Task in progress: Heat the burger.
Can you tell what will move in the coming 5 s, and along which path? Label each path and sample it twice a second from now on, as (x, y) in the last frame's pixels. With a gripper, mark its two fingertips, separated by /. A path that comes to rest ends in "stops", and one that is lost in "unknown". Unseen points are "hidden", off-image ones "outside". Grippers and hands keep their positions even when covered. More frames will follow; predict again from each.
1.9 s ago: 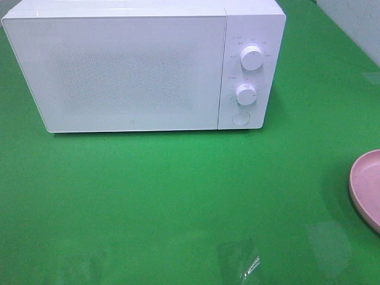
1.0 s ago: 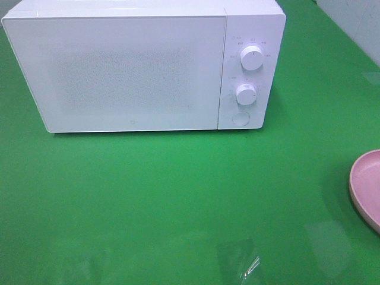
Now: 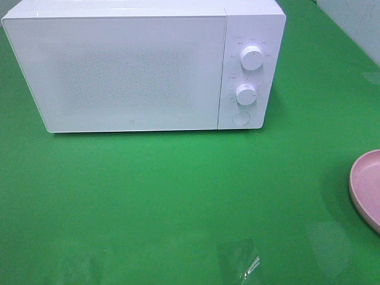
black robot gripper: outside outside outside outside (363, 18)/(368, 8) (321, 49)/(324, 43) (307, 70)/(311, 64) (275, 93)/(279, 88) (253, 112)/(256, 106) (262, 111)/(270, 101) (273, 135)/(277, 129)

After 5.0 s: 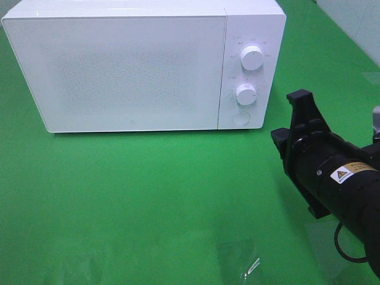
white microwave door: (121, 74) (121, 74) (121, 74) (121, 74) (121, 74) (121, 74) (121, 75) (120, 79) (108, 92) (79, 121) (67, 134)
black robot gripper: (273, 135)/(277, 129) (265, 152)/(269, 146) (256, 152)/(259, 147) (251, 138)/(253, 134) (242, 123)/(244, 118) (237, 116)/(239, 112) (236, 120)/(239, 116) stops

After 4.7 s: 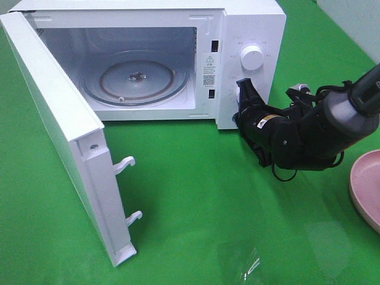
black robot gripper: (236, 120)/(239, 116) (239, 121)/(242, 116) (242, 121)/(245, 117) (254, 130)/(257, 125) (297, 152)/(305, 145) (351, 173)/(369, 163) (355, 195)/(374, 183) (361, 189)/(379, 176) (347, 209)/(373, 189) (338, 222)/(371, 195) (336, 223)/(369, 197)

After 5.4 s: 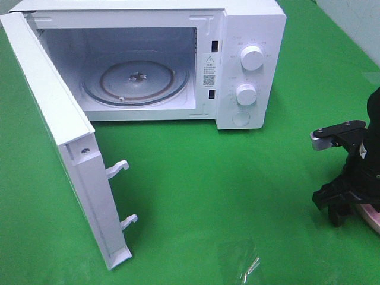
pink plate: (379, 192) (379, 191) hidden hidden (379, 185) (379, 178) (347, 183) (324, 174) (289, 167) (262, 165) (248, 165)
burger: hidden hidden hidden hidden hidden (379, 160) (361, 163) (331, 143) (288, 130) (255, 128) (233, 130)
black robot gripper: (338, 225)/(368, 199) (360, 216)/(369, 205) (375, 217)/(379, 208) (379, 219)/(379, 209) (379, 229)/(379, 218) (379, 224)/(379, 213) (365, 230)/(368, 217) (351, 220)/(353, 207) (326, 211)/(327, 198) (305, 206)/(307, 194) (294, 204)/(295, 192)

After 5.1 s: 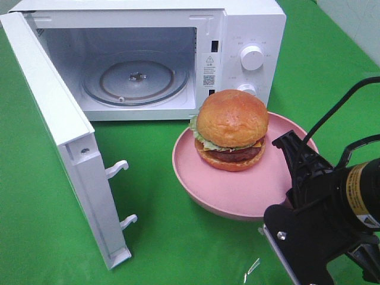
pink plate: (245, 165) (235, 167) (227, 162) (227, 149) (211, 138) (186, 130) (168, 121) (151, 113) (141, 107) (139, 94) (140, 84)
burger: (229, 131) (222, 133) (216, 126) (213, 117) (200, 108) (176, 102) (160, 94) (146, 88) (138, 84) (138, 73) (138, 63)
black robot gripper: (292, 203)/(293, 191) (285, 202)/(287, 190) (279, 198)/(281, 186) (278, 184)/(280, 172) (260, 169)/(262, 158) (230, 159)/(232, 148) (208, 147)/(210, 137) (185, 137)/(187, 128) (170, 127)/(172, 118) (163, 113)/(164, 105) (159, 103)/(160, 95)

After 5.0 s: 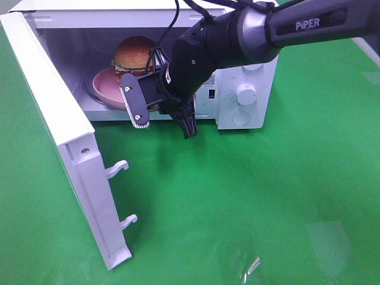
black robot gripper: (159, 103)/(160, 95) (156, 101)/(158, 93) (156, 102)/(158, 91) (160, 105)/(161, 87) (163, 107)/(163, 82) (176, 118)/(177, 80) (200, 123)/(204, 79) (240, 132)/(245, 88) (295, 152)/(301, 116) (351, 172)/(357, 143) outside

